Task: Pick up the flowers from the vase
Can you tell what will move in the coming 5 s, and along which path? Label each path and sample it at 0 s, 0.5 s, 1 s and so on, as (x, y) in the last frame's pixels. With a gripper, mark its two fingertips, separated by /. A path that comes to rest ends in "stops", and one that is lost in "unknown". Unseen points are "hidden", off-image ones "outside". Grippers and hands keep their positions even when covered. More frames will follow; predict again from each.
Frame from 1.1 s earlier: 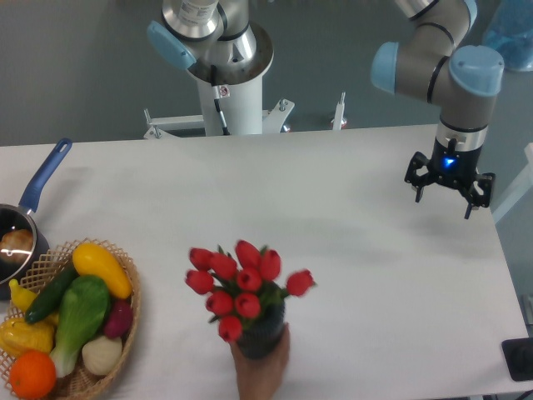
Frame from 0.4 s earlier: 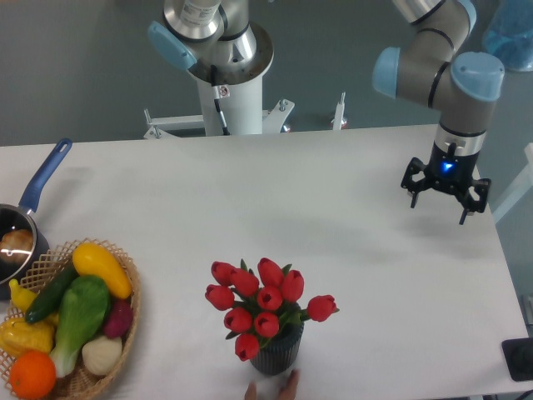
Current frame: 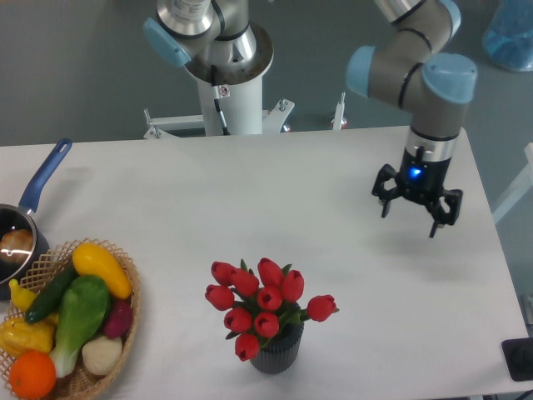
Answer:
red tulip bouquet: (266, 308) (266, 308) (266, 308) (266, 308) (266, 308) (264, 308) (262, 309) (261, 303) (262, 285) (255, 254) (265, 239)
dark ribbed vase: (276, 337) (276, 337) (276, 337) (276, 337) (276, 337) (276, 337) (276, 337) (275, 337) (274, 336) (268, 331) (263, 330)
gripper: (431, 233)/(387, 215) (373, 250)/(329, 227) (339, 283)/(296, 252) (319, 304)/(277, 268) (320, 319)/(277, 279) (308, 323)/(267, 281) (280, 322)/(261, 300) (280, 308)/(280, 308) (281, 287)/(281, 287) (263, 264)/(263, 264) (274, 250)/(274, 250)

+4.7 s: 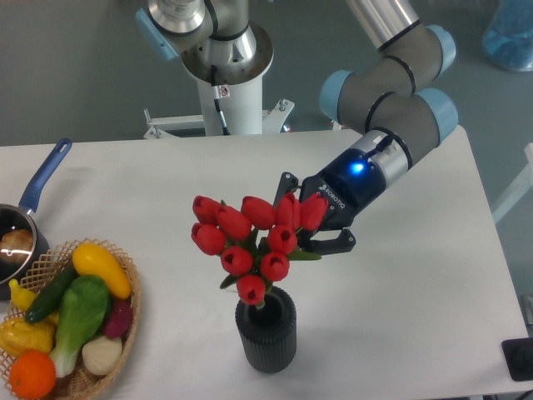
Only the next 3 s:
red tulip bouquet: (257, 246) (270, 235) (306, 221) (341, 208) (379, 212) (419, 240) (459, 267)
dark ribbed vase: (266, 329) (261, 330) (261, 323) (260, 317) stops
gripper: (266, 253)/(266, 253) (280, 249)/(280, 249) (292, 239)/(292, 239) (296, 228)/(296, 228) (413, 223)/(413, 223) (440, 250)/(440, 250) (474, 251)/(474, 251)

